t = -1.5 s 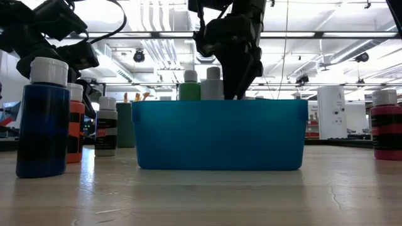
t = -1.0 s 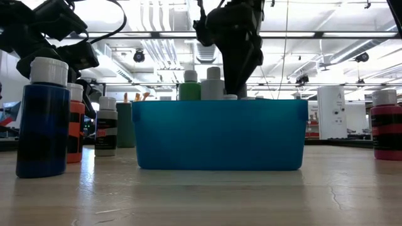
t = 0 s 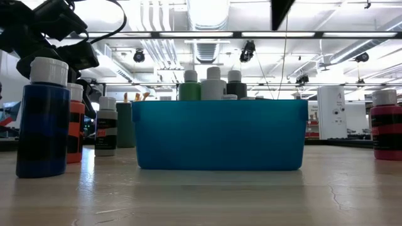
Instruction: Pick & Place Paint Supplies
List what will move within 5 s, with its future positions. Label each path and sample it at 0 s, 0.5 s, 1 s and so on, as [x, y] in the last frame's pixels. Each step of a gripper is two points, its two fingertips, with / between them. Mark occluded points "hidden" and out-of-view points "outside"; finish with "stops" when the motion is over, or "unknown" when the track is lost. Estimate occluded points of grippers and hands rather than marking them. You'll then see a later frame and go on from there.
robot's right gripper: [273, 36]/[273, 43] [335, 33]/[336, 44] [348, 38]/[348, 51] [322, 24]/[323, 42] [345, 29]/[348, 45] [385, 51]/[392, 63] [391, 84]/outside [372, 98]/[388, 106] [371, 108]/[388, 115] [378, 119]/[392, 123] [379, 120]/[391, 123]

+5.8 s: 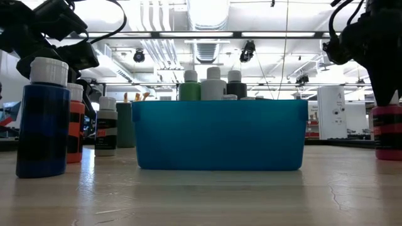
crimson paint bottle with black stripes: [389, 126] [386, 114] [328, 58] [281, 63] [253, 85] [249, 111] [252, 123] stops
robot's right gripper: [384, 120]/[390, 122] [381, 108]/[386, 111] [331, 54]/[334, 59] [281, 47]/[284, 52] [249, 77]/[253, 80] [247, 105]/[251, 108] [248, 119]/[253, 121] [245, 115]/[252, 118] [238, 104]/[248, 109] [271, 32]/[275, 50] [397, 1]/[395, 31]

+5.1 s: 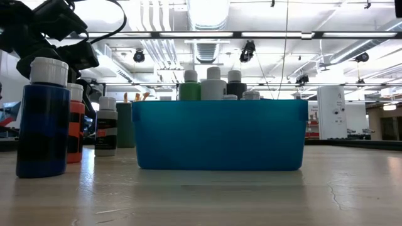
light pink paint bottle with black stripes: hidden hidden hidden hidden hidden hidden [381, 60] [291, 48] [252, 56] [238, 82] [232, 106]
robot's right gripper: [398, 8]/outside outside outside outside outside outside outside [290, 39]/[292, 46] [252, 44]/[254, 50] [238, 73]/[241, 76] [228, 91]/[231, 94]

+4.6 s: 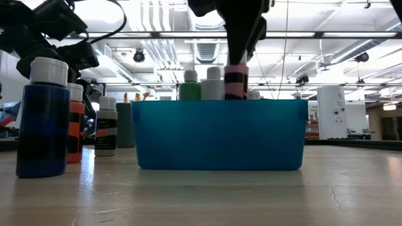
light pink paint bottle with black stripes: [236, 88] [231, 111] [230, 121] [230, 124] stops
robot's right gripper: [236, 76]/[239, 80] [229, 99]/[232, 101] [227, 117]/[229, 119] [219, 109]/[224, 113] [230, 71]/[234, 78] outside outside [302, 8]/[302, 8] [305, 28]/[305, 28] [310, 50]/[310, 50] [308, 63]/[308, 63]

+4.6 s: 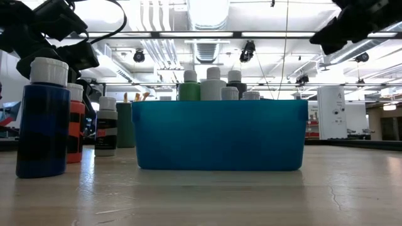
robot's left gripper: [95, 117]/[88, 112] [95, 117]/[88, 112] [95, 117]/[87, 113] [94, 119]/[87, 114] [100, 115]/[100, 111] [90, 106]/[87, 99] [89, 69]/[89, 58] [75, 71]/[75, 61] [72, 73]/[74, 63] [87, 74]/[88, 67] [79, 87]/[80, 79]
robot's right gripper: [310, 51]/[310, 51] [307, 61]/[307, 61] [313, 61]/[313, 61] [310, 95]/[310, 95] [310, 102]/[310, 102] stops

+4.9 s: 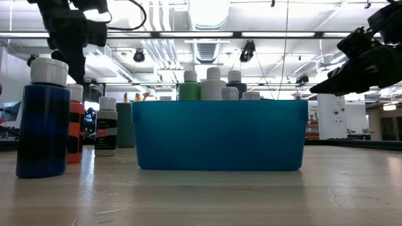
robot's left gripper: [82, 85]/[83, 75] [97, 93]/[106, 86] [104, 101]/[116, 97] [106, 100]/[118, 96] [106, 98]/[118, 94] [105, 111]/[116, 108] [106, 109]/[117, 106] [106, 107]/[118, 103] [106, 104]/[118, 100] [107, 103]/[118, 99] [102, 98]/[113, 93]

